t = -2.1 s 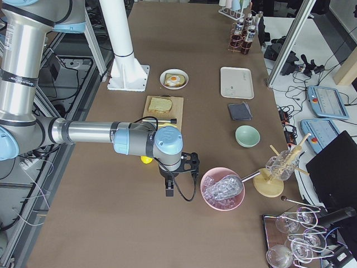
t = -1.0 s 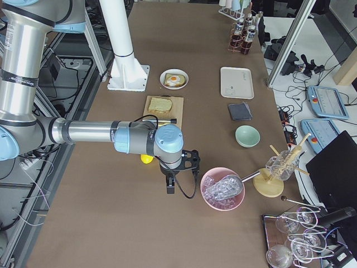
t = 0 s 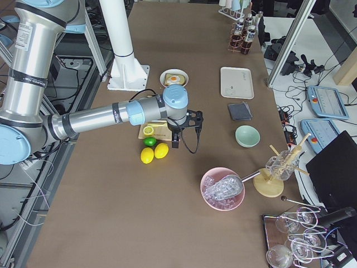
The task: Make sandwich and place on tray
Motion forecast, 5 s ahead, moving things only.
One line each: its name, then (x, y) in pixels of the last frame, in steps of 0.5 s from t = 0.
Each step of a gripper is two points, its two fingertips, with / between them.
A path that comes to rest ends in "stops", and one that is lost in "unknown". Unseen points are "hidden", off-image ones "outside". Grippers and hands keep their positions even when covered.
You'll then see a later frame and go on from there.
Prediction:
plain bread slice: hidden hidden (160, 105) (160, 105) (160, 105) (160, 105) (162, 99) (164, 89) (167, 84) (170, 81) (173, 77)
robot's right gripper: (177, 128)/(176, 146) (176, 111)/(173, 126) (168, 104)/(165, 117) (161, 101)/(159, 113) (159, 103)/(157, 114) (158, 107)/(157, 113) (159, 106)/(158, 108) (163, 90)/(163, 91) (171, 77)/(171, 78) stops

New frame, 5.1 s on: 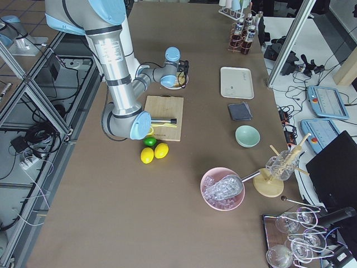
plain bread slice: (173, 77) (174, 76) (174, 76) (174, 76) (174, 76) (174, 76) (174, 76) (174, 76) (174, 76) (181, 73) (203, 69)
round white plate: (174, 79) (174, 79) (174, 79) (174, 79) (174, 79) (174, 79) (174, 79) (174, 79) (175, 79) (182, 77) (203, 73)
bread slice with fried egg: (175, 80) (175, 80) (175, 80) (175, 80) (175, 80) (175, 80) (175, 80) (175, 80) (175, 80) (182, 77) (204, 73)
robot's left gripper: outside outside outside (193, 17)/(192, 20) (185, 42)/(184, 45) (177, 59)/(177, 63) (175, 67)/(174, 69) (175, 69)/(175, 71) (175, 70)/(175, 71) (179, 68)/(179, 68) (202, 63)/(202, 64)
robot's right gripper: (171, 76)/(171, 77) (171, 74)/(171, 80) (177, 71)/(176, 84) (190, 80)/(187, 93) (192, 106)/(191, 121) (190, 125)/(191, 142) (190, 136)/(192, 153) (190, 137)/(192, 154) (189, 138)/(191, 155) stops

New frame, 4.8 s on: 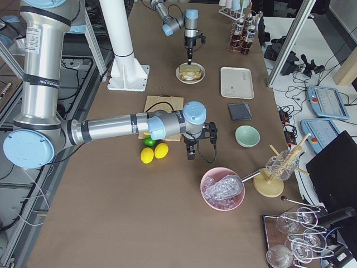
plain bread slice: (190, 69) (216, 69) (228, 73) (233, 75) (234, 77) stops
round white plate: (190, 73) (216, 72) (228, 76) (234, 78) (235, 80) stops
bread slice with fried egg: (191, 74) (216, 74) (229, 77) (234, 80) (235, 81) stops
robot's left gripper: (189, 64)/(189, 65) (215, 63)/(215, 63) (229, 67)/(229, 67) (233, 68)/(233, 68) (233, 70)/(233, 70) (234, 68)/(235, 70) (231, 59)/(231, 61) (220, 33)/(220, 36) (207, 10)/(205, 14) outside outside
robot's right gripper: (188, 139)/(189, 156) (187, 139)/(188, 157) (187, 140)/(188, 157) (186, 141)/(187, 158) (186, 142)/(187, 159) (186, 142)/(187, 159) (186, 142)/(187, 159) (186, 143)/(187, 160) (187, 150)/(189, 167) (189, 164)/(192, 182) (187, 169)/(190, 188)

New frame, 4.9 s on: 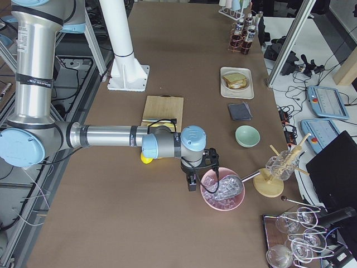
robot's right gripper: (187, 168)/(190, 187) (185, 171)/(188, 190) (183, 174)/(185, 193) stops

